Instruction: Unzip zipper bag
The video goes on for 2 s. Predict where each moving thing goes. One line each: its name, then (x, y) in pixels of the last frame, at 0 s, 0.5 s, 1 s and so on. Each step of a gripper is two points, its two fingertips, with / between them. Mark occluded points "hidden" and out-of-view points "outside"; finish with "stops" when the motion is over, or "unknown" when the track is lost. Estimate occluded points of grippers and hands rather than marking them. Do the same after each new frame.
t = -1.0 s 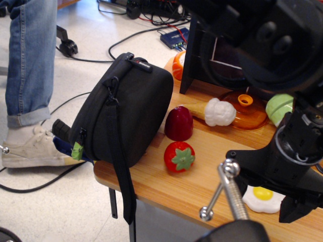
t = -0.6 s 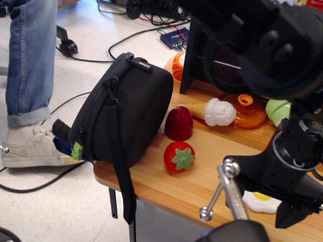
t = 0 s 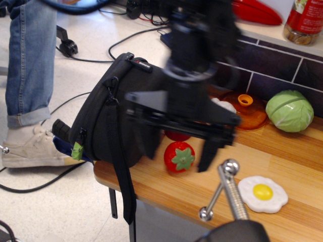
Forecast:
black robot gripper: (150, 158)/(201, 171) (53, 158)/(97, 175) (34, 155)/(71, 173) (51, 158)/(78, 171) (67, 159)/(77, 163)

